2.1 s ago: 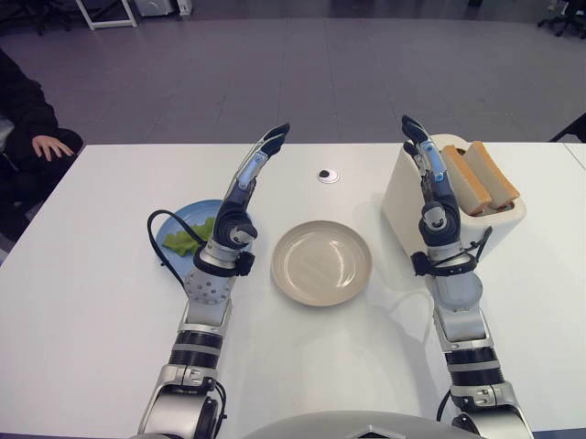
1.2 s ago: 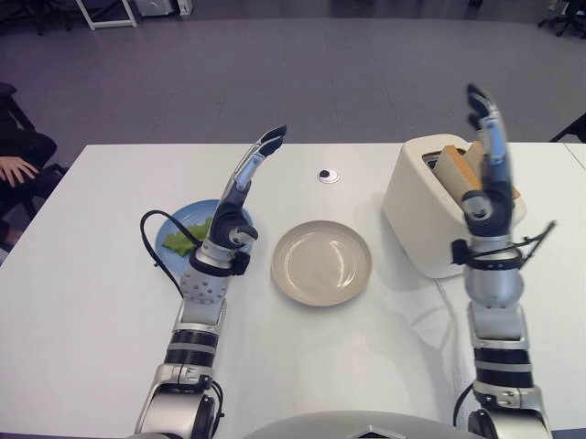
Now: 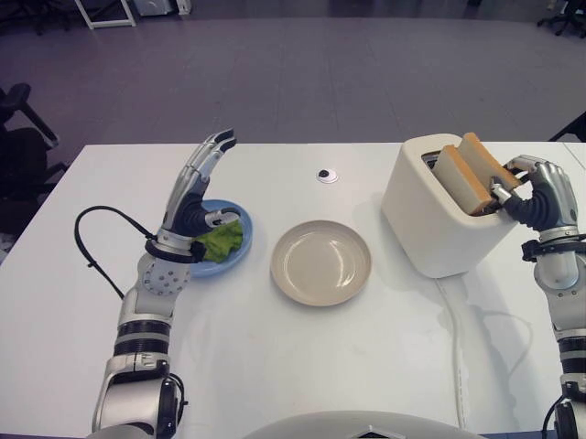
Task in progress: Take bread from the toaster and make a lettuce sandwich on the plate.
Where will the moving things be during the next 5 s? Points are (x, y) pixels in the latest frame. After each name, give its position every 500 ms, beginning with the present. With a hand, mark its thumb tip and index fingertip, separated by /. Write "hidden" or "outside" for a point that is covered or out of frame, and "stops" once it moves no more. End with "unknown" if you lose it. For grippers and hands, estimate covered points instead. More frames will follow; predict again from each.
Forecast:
bread slice: (485, 170) (464, 141) (359, 207) (322, 264) (313, 278) (313, 282) stops
green lettuce leaf: (203, 238) (203, 235) (203, 230) (203, 230) (203, 230) (205, 231) (216, 235) (221, 248) (221, 249) (218, 250) (214, 251)
blue plate: (204, 239) (203, 232) (201, 223) (201, 223) (201, 223) (203, 223) (209, 227) (215, 241) stops
beige plate: (321, 262) (321, 262) (321, 262) (321, 268) (319, 281) stops
left robot hand: (238, 214)/(233, 131) (231, 243)/(220, 202) (232, 261)/(231, 230) (243, 258)/(235, 216) (220, 239)/(199, 199) (233, 255)/(220, 225) (236, 261)/(232, 233) (241, 274)/(237, 235) (226, 244)/(213, 201) (224, 242)/(216, 209) (225, 248)/(227, 228)
right robot hand: (494, 181)/(506, 168) (497, 147)/(514, 130) (381, 200)/(393, 183) (338, 249)/(341, 234) (331, 262)/(335, 249) (326, 274)/(322, 246) (332, 270)/(322, 233) (334, 269)/(324, 231) stops

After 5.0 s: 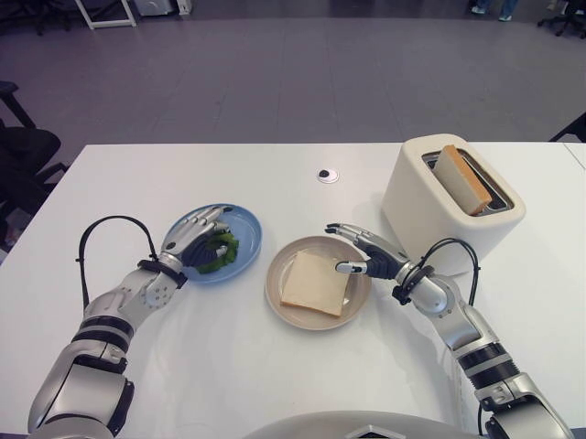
green lettuce leaf: (214, 251) (255, 257) (296, 264) (338, 284) (320, 272) (319, 278) (315, 294) (313, 295) (312, 293) stops
left robot hand: (225, 248)/(227, 228) (262, 254)/(266, 237) (299, 261)/(305, 247) (337, 287)/(346, 271) (324, 271)/(330, 247) (338, 274)/(342, 226) (326, 272)/(339, 220) (318, 271)/(331, 234) (311, 271)/(320, 253) (320, 286)/(325, 256) (314, 284)/(322, 262)
right robot hand: (336, 267)/(326, 230) (355, 249)/(338, 200) (374, 231)/(351, 171) (375, 230)/(353, 171) (375, 231)/(353, 171) (375, 231)/(353, 171) (380, 229)/(357, 165) stops

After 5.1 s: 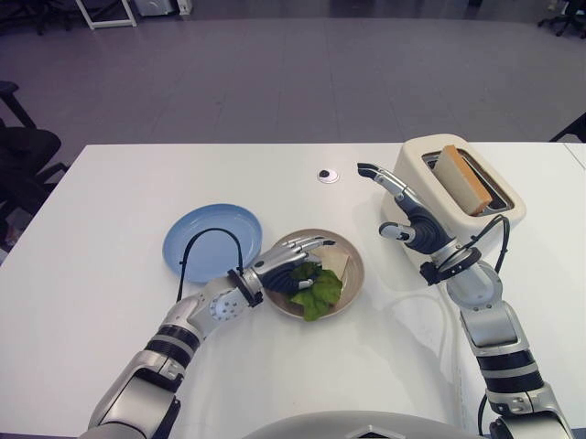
bread slice: (313, 274) (313, 274) (313, 274) (313, 274) (313, 274) (313, 274) (313, 274) (313, 274) (315, 270) (317, 266) (316, 253)
bread slice: (461, 182) (461, 182) (461, 182) (461, 182) (458, 181) (419, 200) (370, 225) (320, 250) (320, 254) (320, 258) (319, 245)
green lettuce leaf: (314, 288) (312, 268) (310, 267) (310, 267) (310, 267) (310, 267) (310, 267) (310, 267) (311, 262) (312, 256) (312, 244)
beige plate: (312, 273) (312, 273) (312, 273) (312, 273) (312, 273) (312, 273) (312, 273) (312, 273) (314, 268) (315, 263) (314, 251)
left robot hand: (312, 283)/(320, 263) (312, 263)/(318, 243) (329, 277)/(337, 230) (297, 245)/(306, 186) (283, 236)/(291, 176) (232, 245)/(277, 169) (172, 257)/(261, 161) (111, 268)/(245, 154) (204, 294)/(286, 214) (298, 320)/(327, 273) (296, 294)/(312, 258)
right robot hand: (380, 230)/(357, 166) (380, 230)/(357, 166) (385, 228)/(362, 156) (461, 190)/(489, 121) (455, 190)/(477, 158) (415, 205)/(429, 182) (372, 220)/(381, 200) (330, 236)/(333, 218) (365, 215)/(358, 170) (401, 194)/(383, 123) (378, 212)/(366, 160)

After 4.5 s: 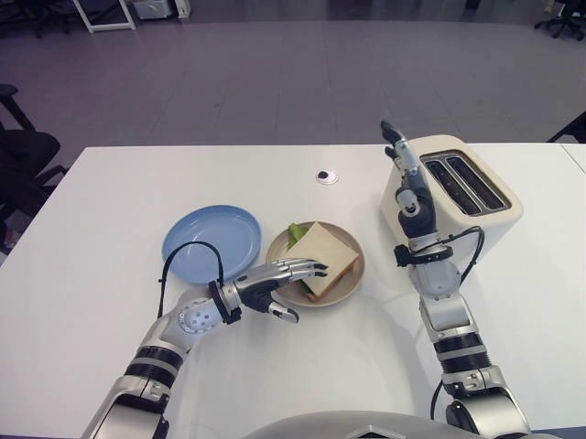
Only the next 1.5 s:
bread slice: (317, 266) (316, 253) (315, 240) (314, 230)
bread slice: (320, 258) (319, 245) (319, 231) (319, 220)
green lettuce leaf: (312, 256) (312, 244) (312, 231) (311, 221)
beige plate: (315, 263) (314, 251) (314, 238) (313, 228)
left robot hand: (298, 320)/(327, 273) (296, 294)/(312, 258) (294, 268)/(298, 242) (293, 247)/(287, 230)
right robot hand: (401, 194)/(383, 123) (378, 212)/(366, 160) (355, 230)/(349, 198) (337, 244)/(335, 229)

